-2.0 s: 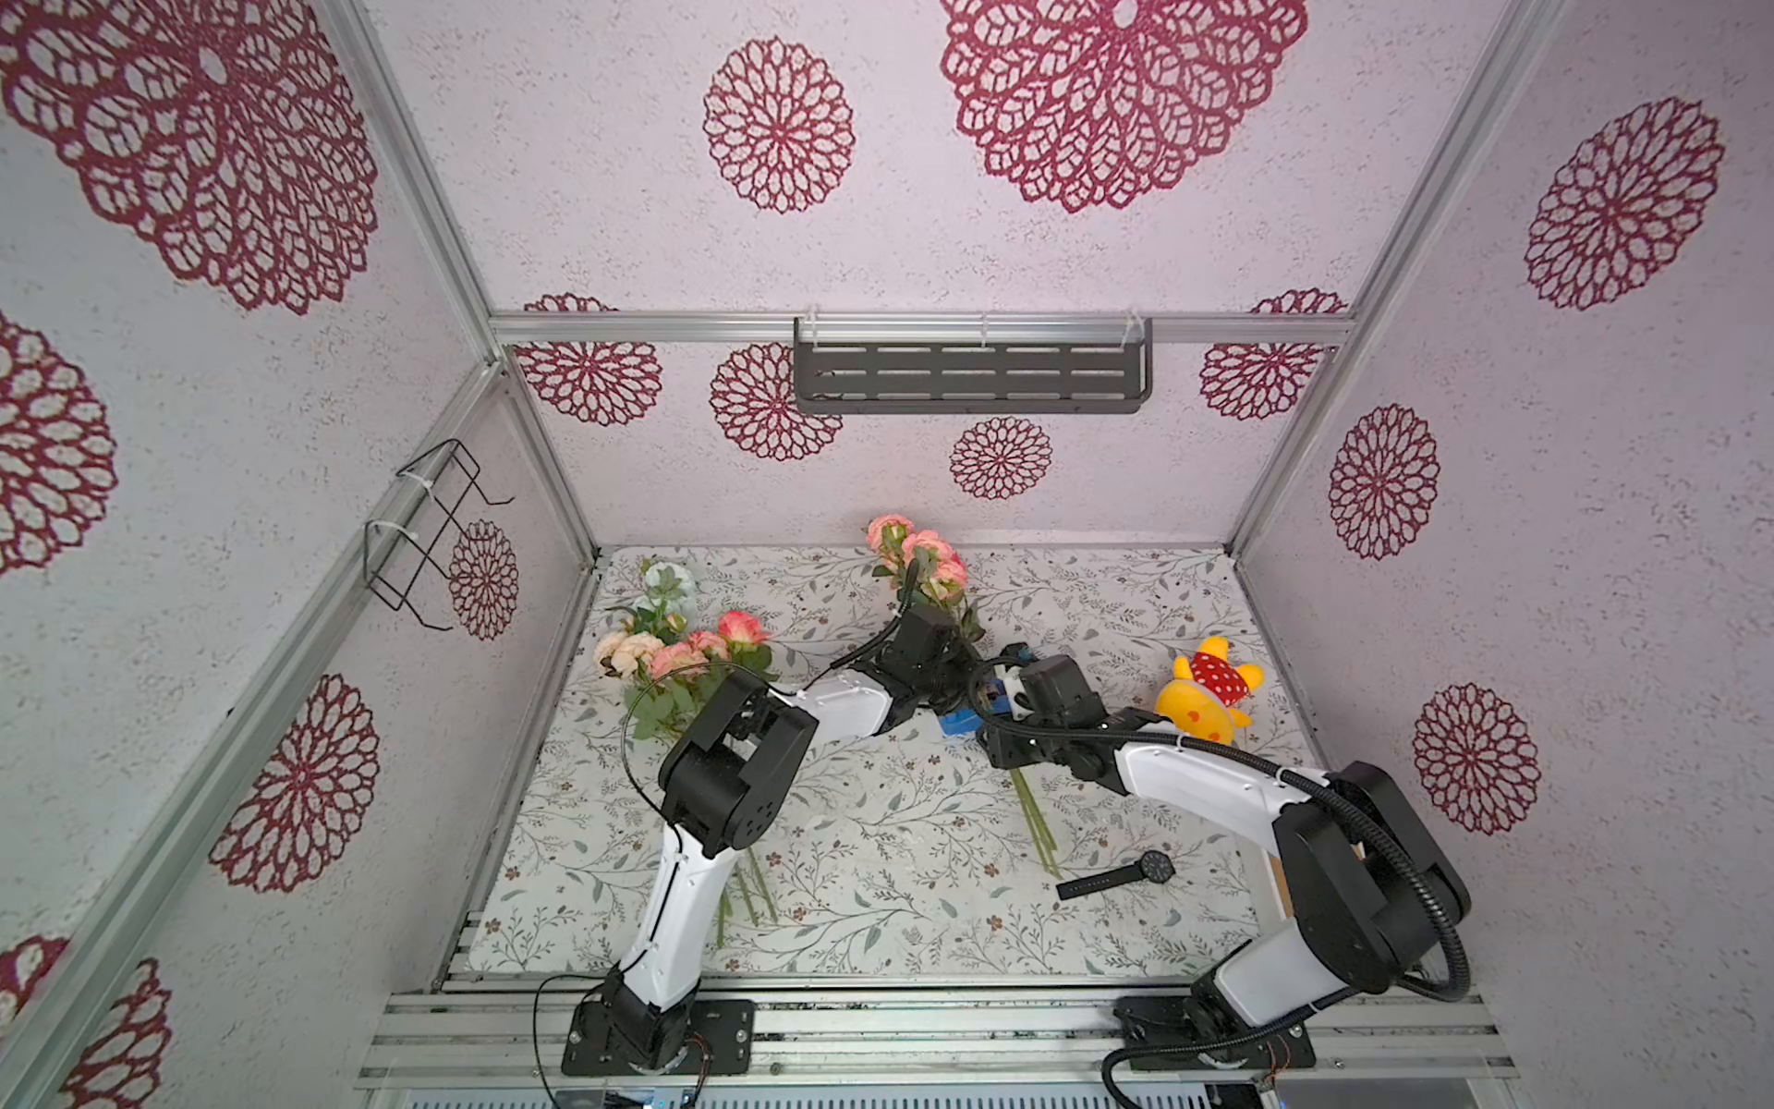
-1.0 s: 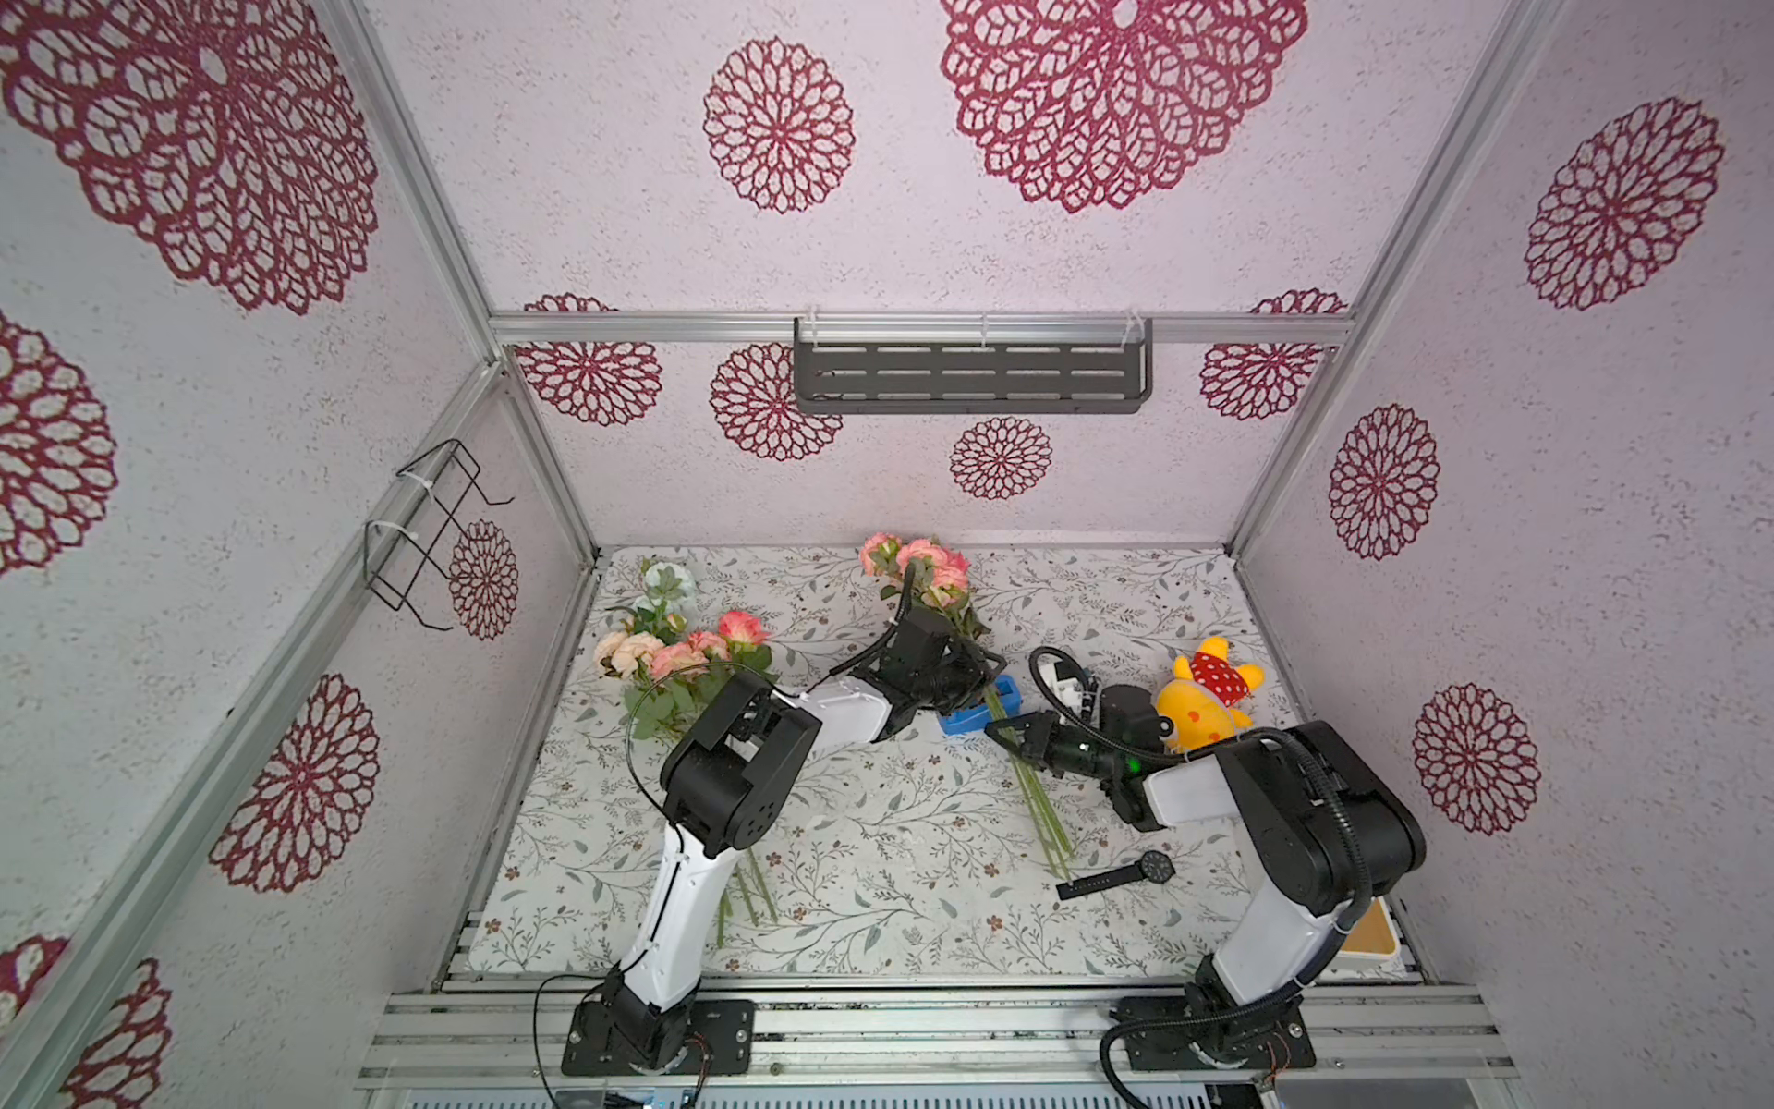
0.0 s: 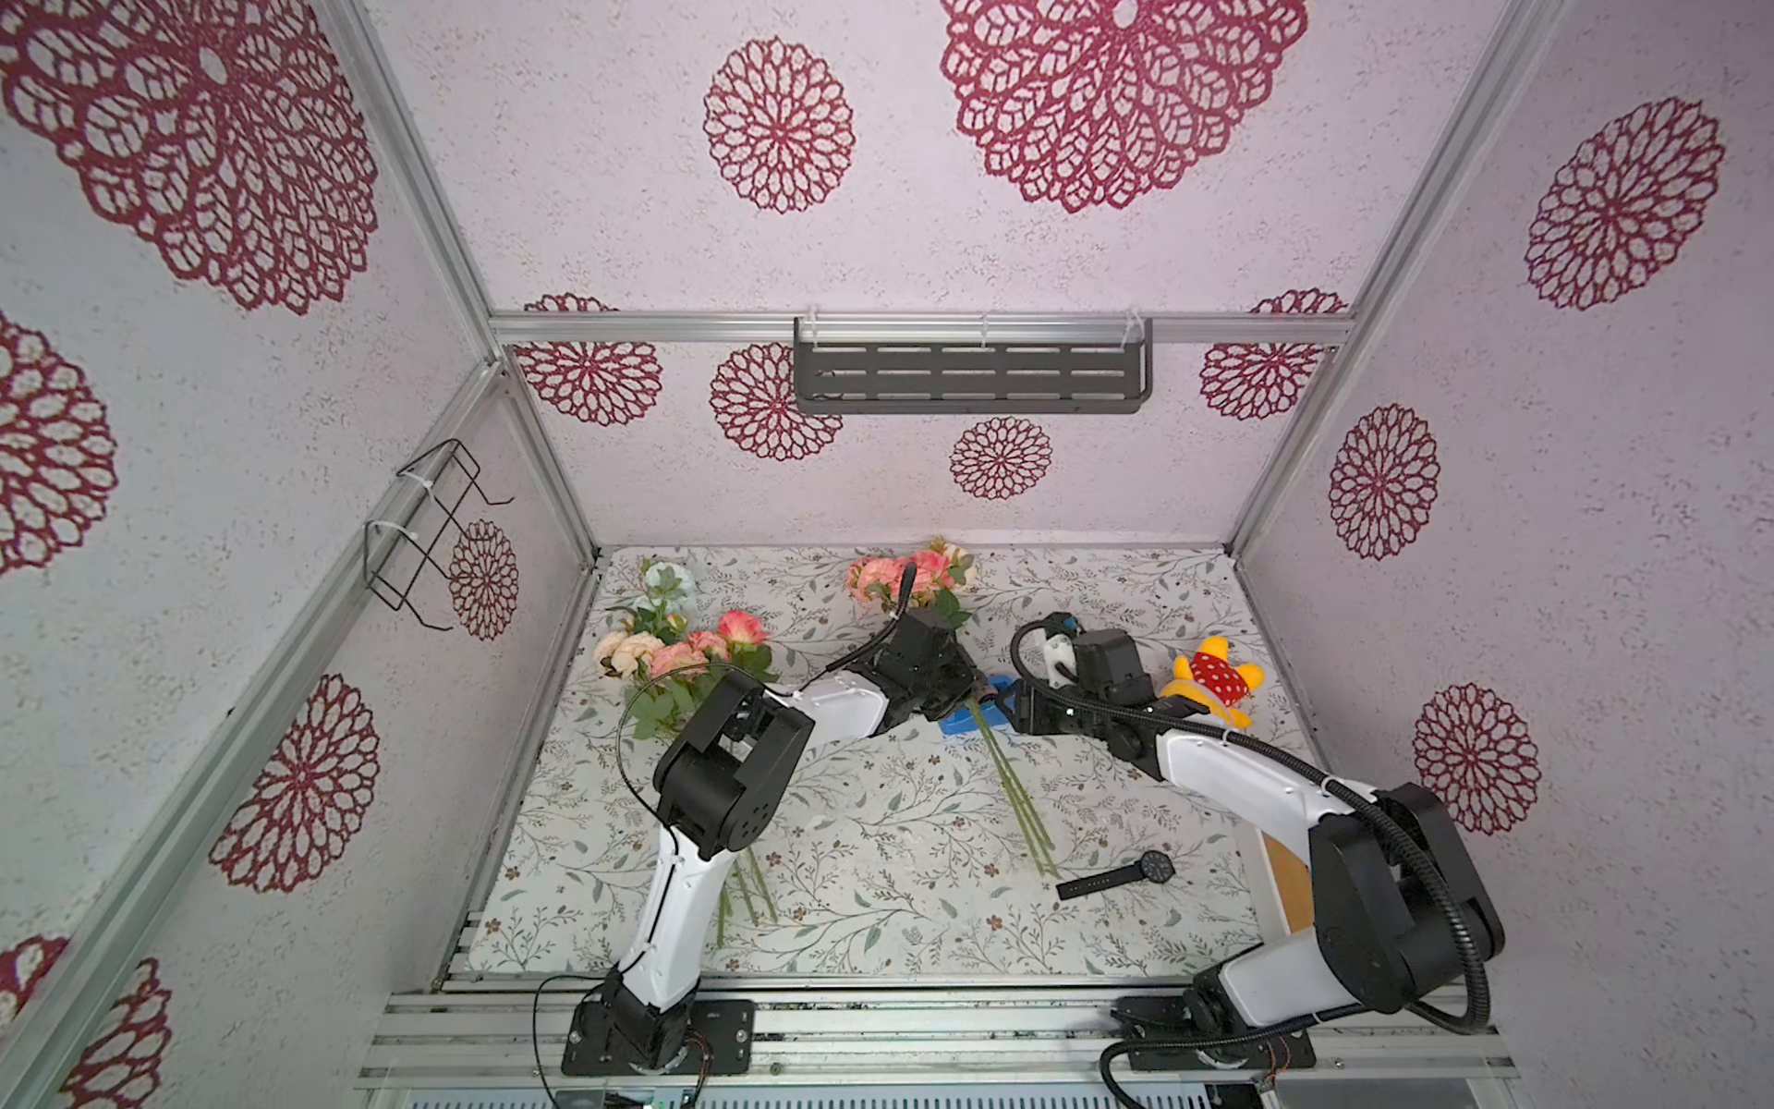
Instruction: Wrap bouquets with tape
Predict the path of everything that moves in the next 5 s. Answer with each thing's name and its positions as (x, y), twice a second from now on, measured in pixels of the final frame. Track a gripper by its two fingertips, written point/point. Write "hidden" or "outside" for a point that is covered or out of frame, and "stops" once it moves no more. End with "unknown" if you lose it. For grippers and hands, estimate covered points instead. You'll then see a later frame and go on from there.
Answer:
robot's left gripper: (981, 679)/(984, 676) (979, 683)/(982, 680) (982, 682)/(986, 680) (978, 677)/(981, 675) (969, 687)/(972, 685) (955, 687)/(958, 685) (950, 693)/(954, 692) stops

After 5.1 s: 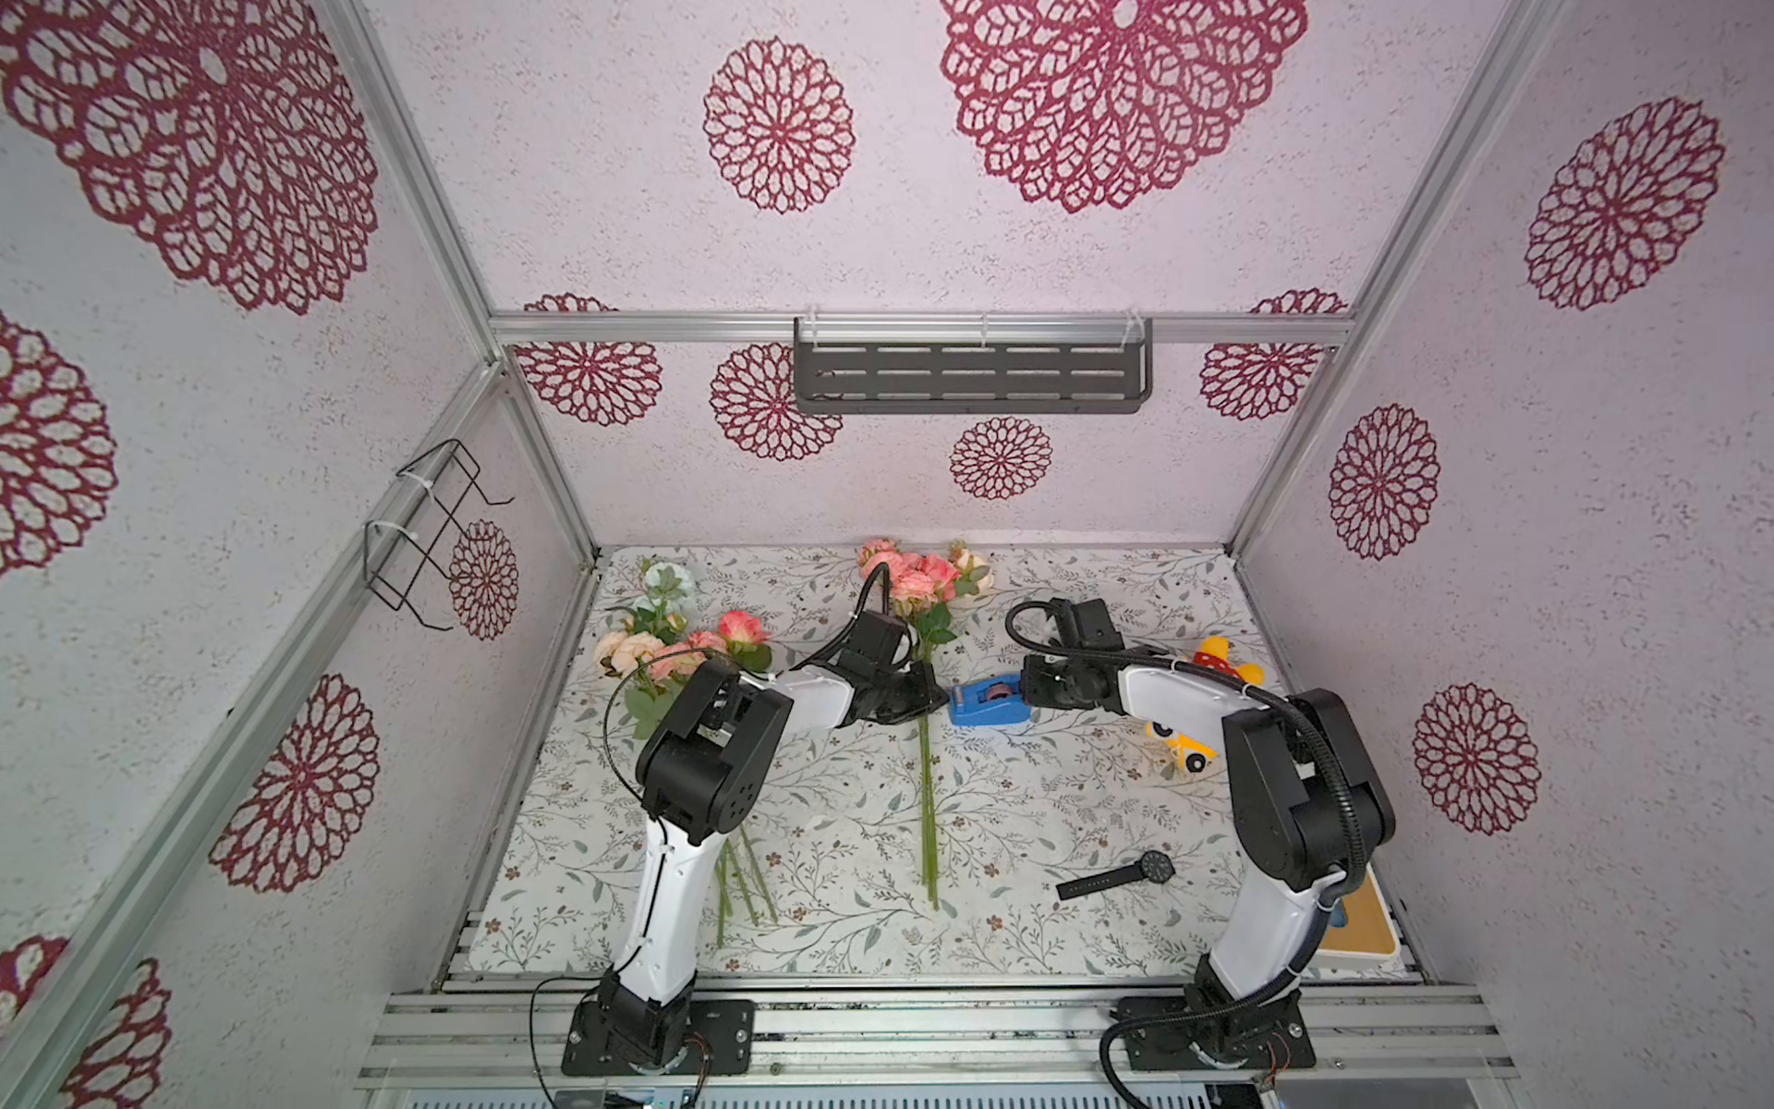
robot's right gripper: (1021, 687)/(1033, 688) (1021, 688)/(1035, 690) (972, 668)/(994, 664) (949, 677)/(984, 664) (943, 693)/(978, 674) (946, 699)/(980, 679) (945, 705)/(977, 681) (949, 697)/(982, 673) (943, 706)/(975, 681) stops

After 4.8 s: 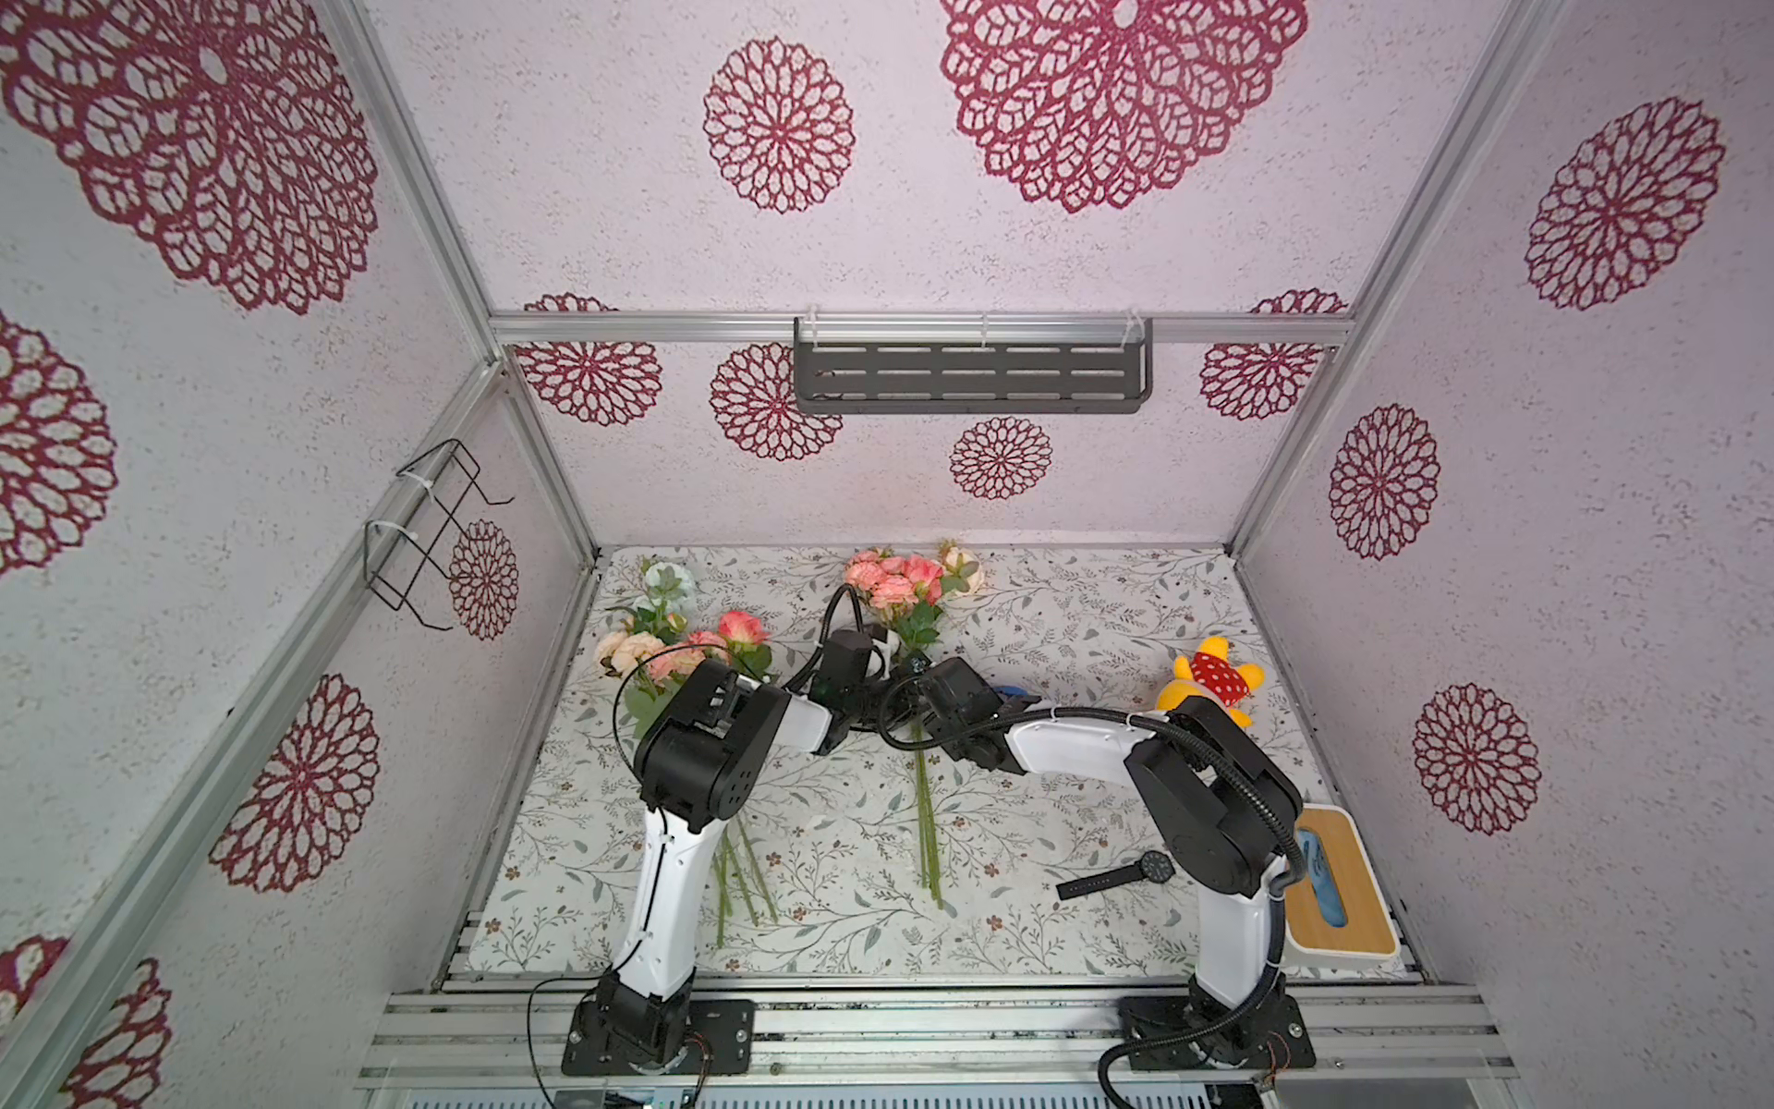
pink rose bouquet: (915, 685) (912, 685) (912, 685) (912, 685) (906, 682) (904, 682) (906, 668) (909, 654) (912, 640) (928, 608) (935, 588)
robot's left gripper: (937, 696)/(939, 694) (933, 698)/(936, 696) (933, 697)/(935, 695) (933, 695)/(936, 694) (931, 691)/(934, 689) (928, 692)/(930, 690) (918, 688)/(920, 686) (921, 691)/(924, 689) (940, 656)/(944, 655) (965, 616)/(968, 614) (970, 609)/(973, 607)
robot's right gripper: (946, 718)/(976, 693) (926, 689)/(958, 671) (927, 693)/(937, 688) (935, 701)/(937, 700) (940, 701)/(942, 700) (941, 701)/(943, 701) (950, 708)/(953, 707) (953, 672)/(988, 667) (984, 705)/(1037, 707) (927, 716)/(959, 718) (957, 695)/(990, 696)

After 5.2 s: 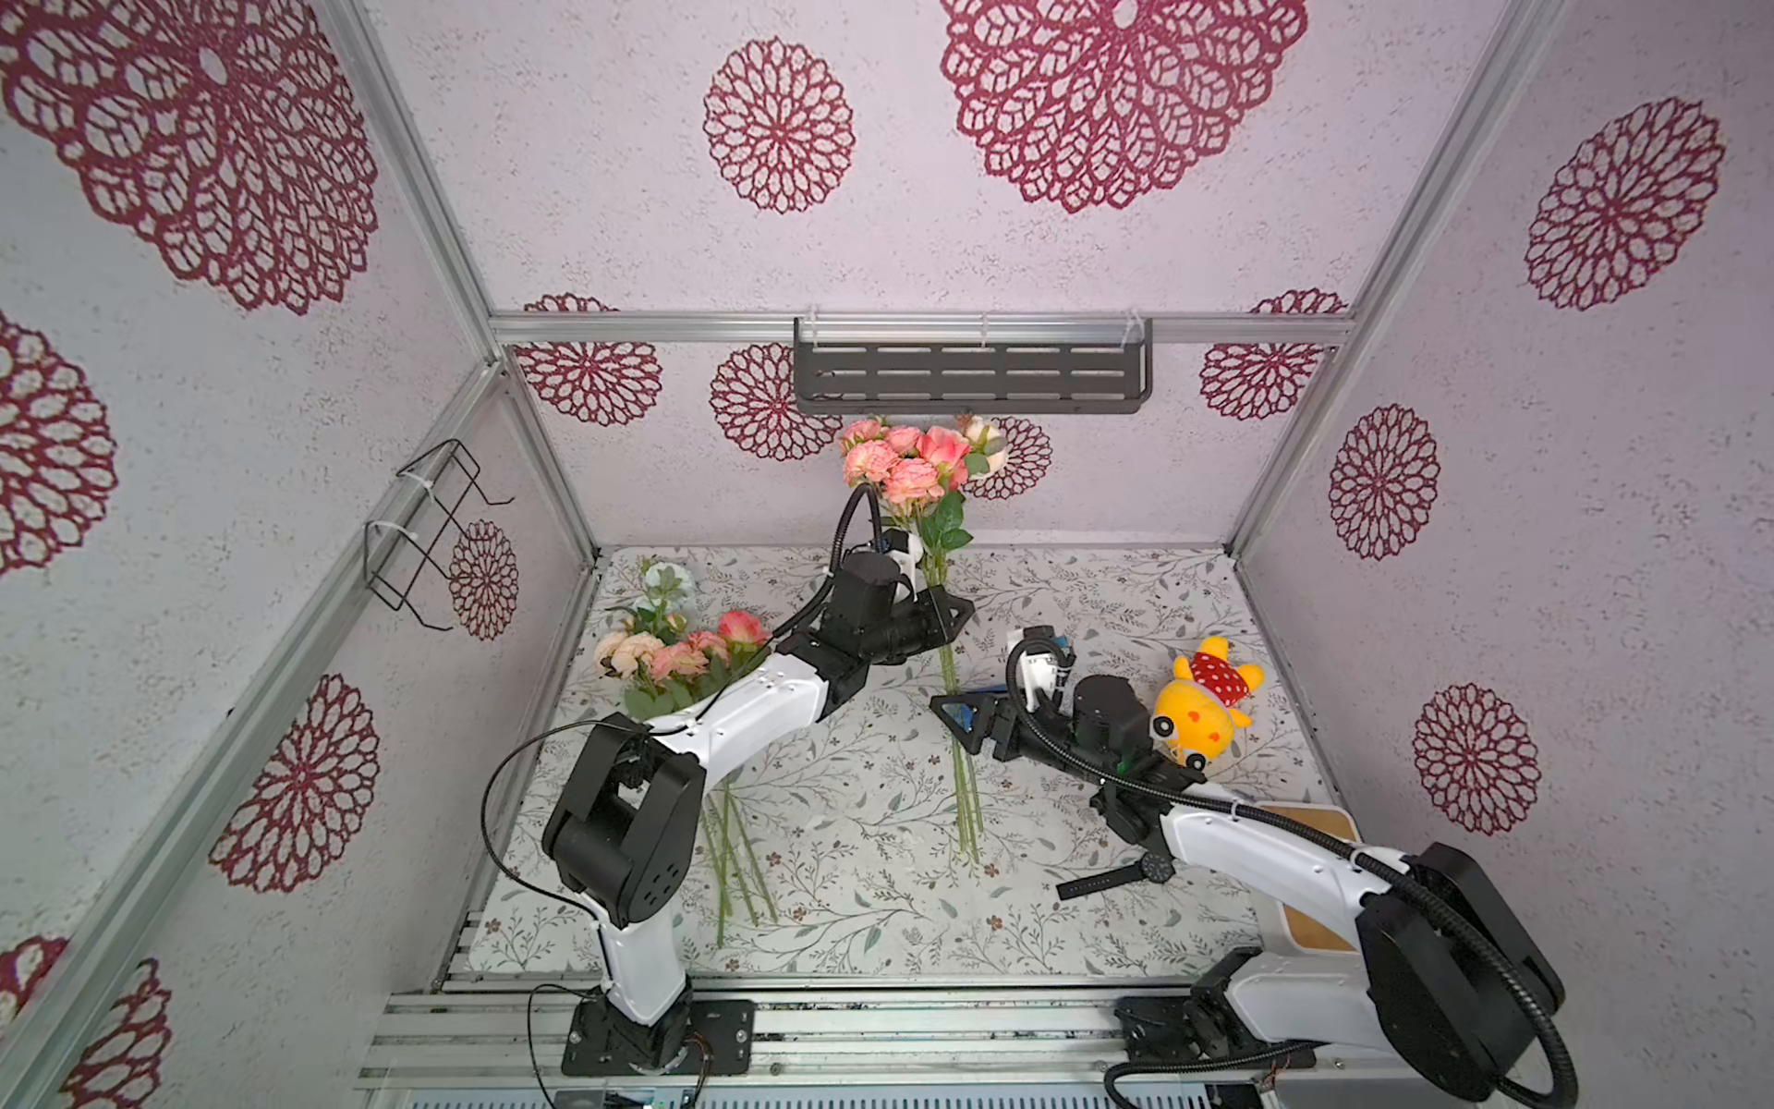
pink rose bouquet: (934, 588) (931, 585) (934, 585) (934, 608) (925, 633) (933, 616) (928, 599) (923, 583) (926, 588) stops
robot's left gripper: (970, 609)/(974, 607) (968, 606)/(973, 604) (952, 615)/(971, 607) (943, 643)/(962, 636) (938, 660)/(965, 649) (951, 658)/(956, 655) (958, 638)/(963, 636) (953, 617)/(966, 610) (939, 628)/(954, 618) stops
robot's right gripper: (933, 701)/(965, 698) (938, 704)/(941, 703) (949, 706)/(954, 705) (952, 720)/(957, 719) (944, 732)/(949, 730) (931, 731)/(950, 724) (927, 706)/(958, 703) (929, 711)/(931, 711) (943, 722)/(946, 721) stops

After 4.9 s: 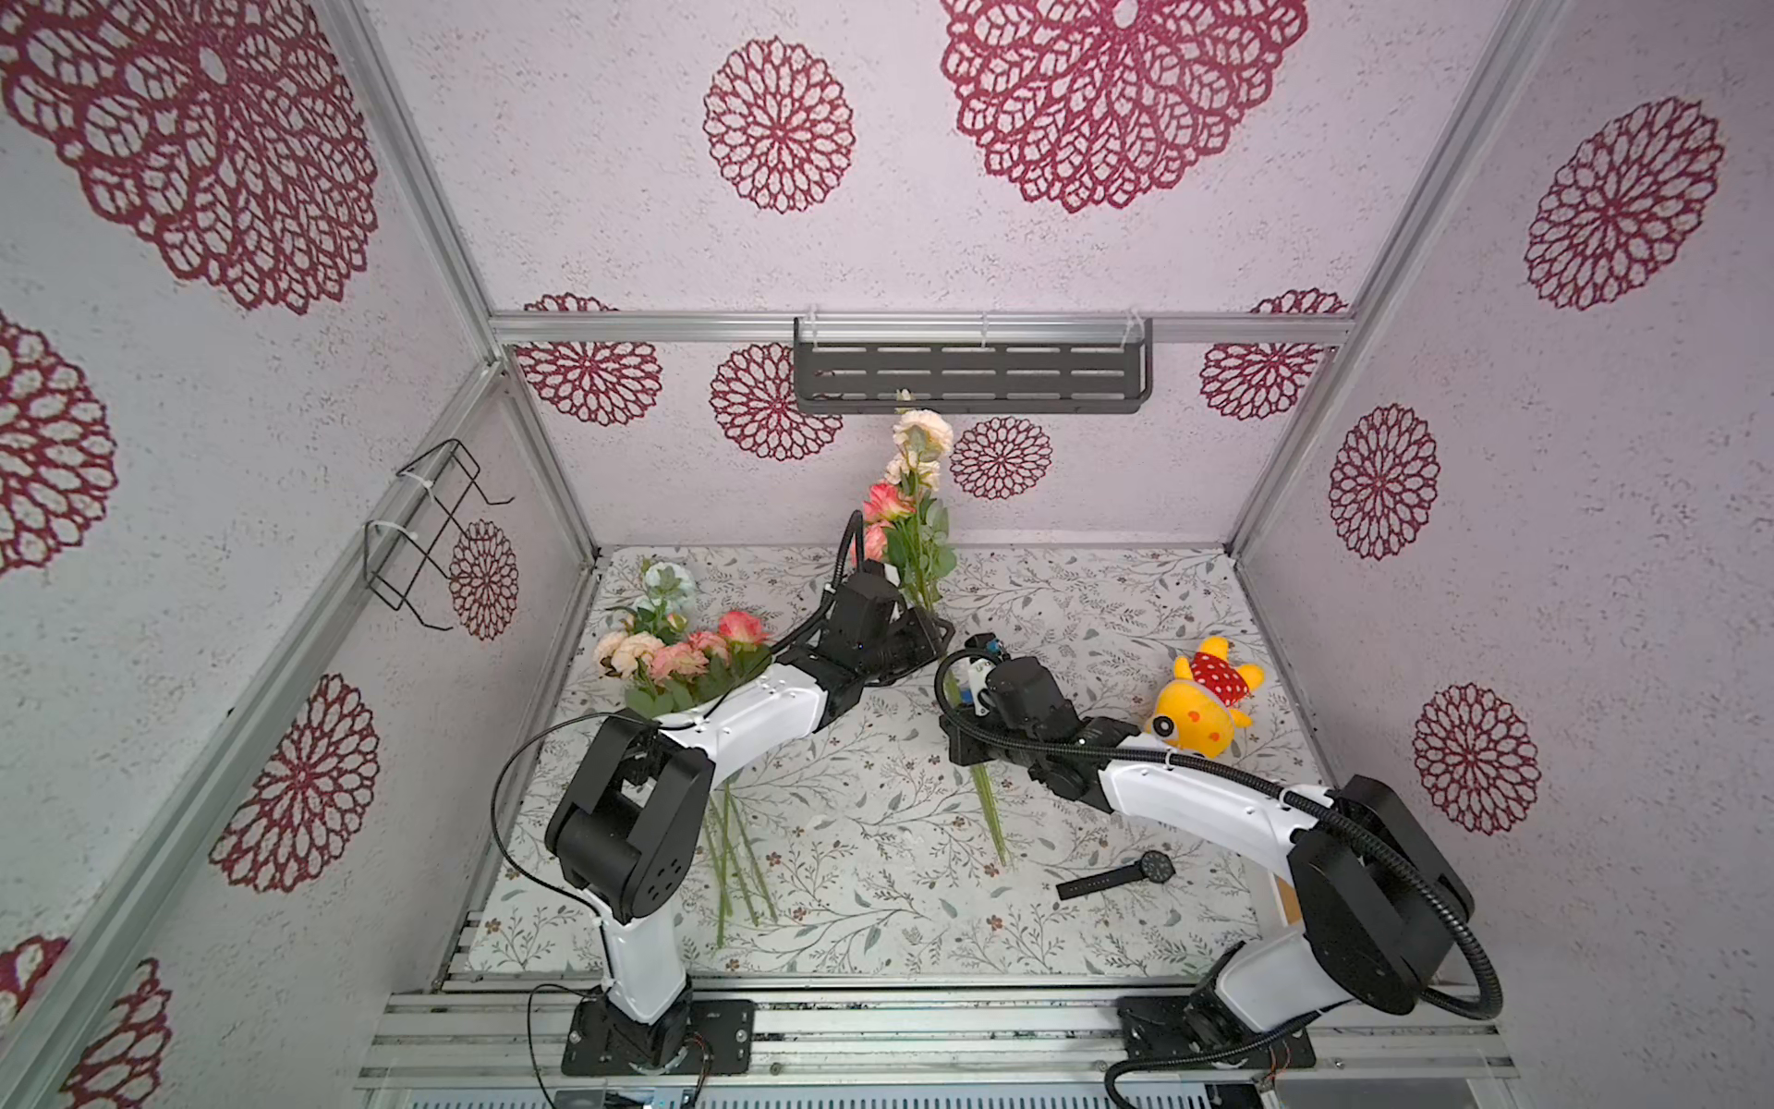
pink rose bouquet: (931, 599) (934, 602) (931, 624) (924, 591) (912, 597) (898, 612) (906, 603) (914, 603) (918, 614) stops

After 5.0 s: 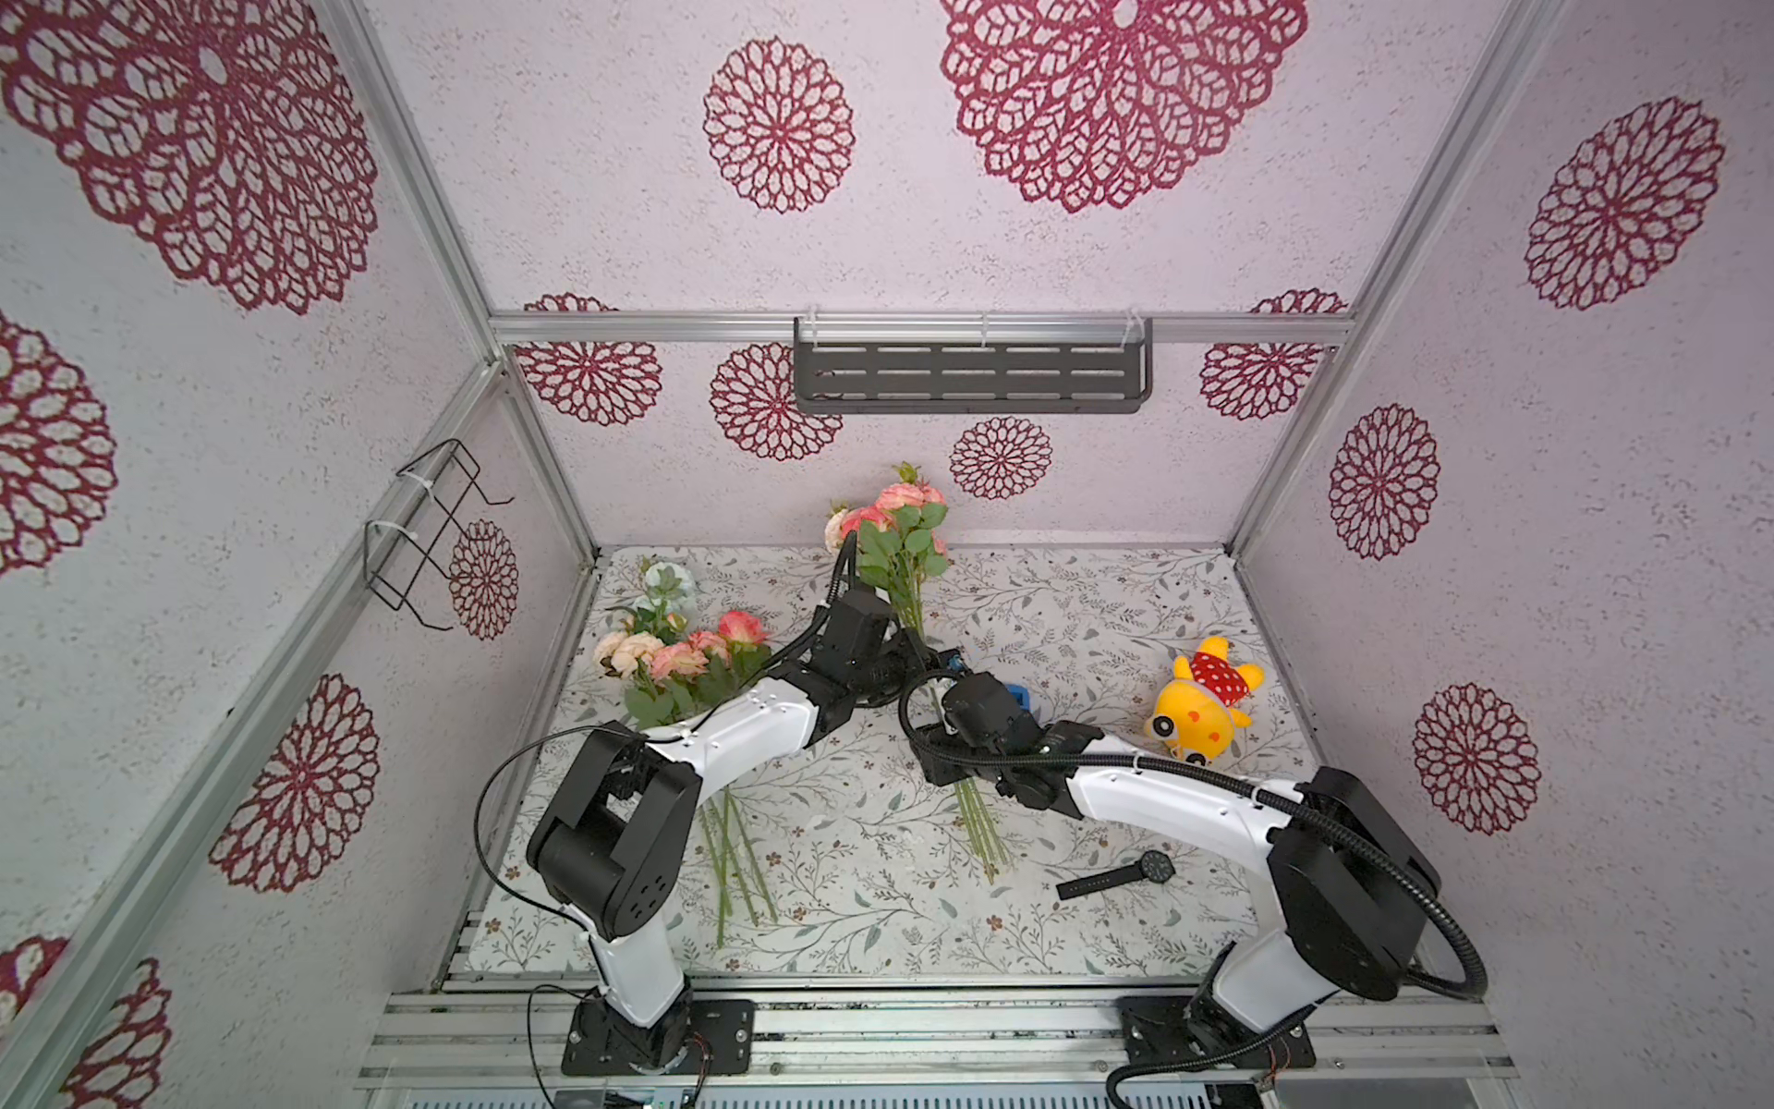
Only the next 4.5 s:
pink rose bouquet: (920, 624) (927, 612) (940, 606) (940, 608) (935, 618) (936, 624) (994, 636) (1090, 656) (1120, 664) (1124, 659)
robot's right gripper: (913, 743)/(949, 732) (933, 718)/(958, 723) (931, 714)/(935, 715) (932, 726)/(938, 725) (934, 732)/(940, 730) (920, 711)/(944, 707) (954, 716)/(959, 715) (1065, 719)/(1070, 720) (1098, 731)/(1102, 732) (1098, 717)/(1102, 718)

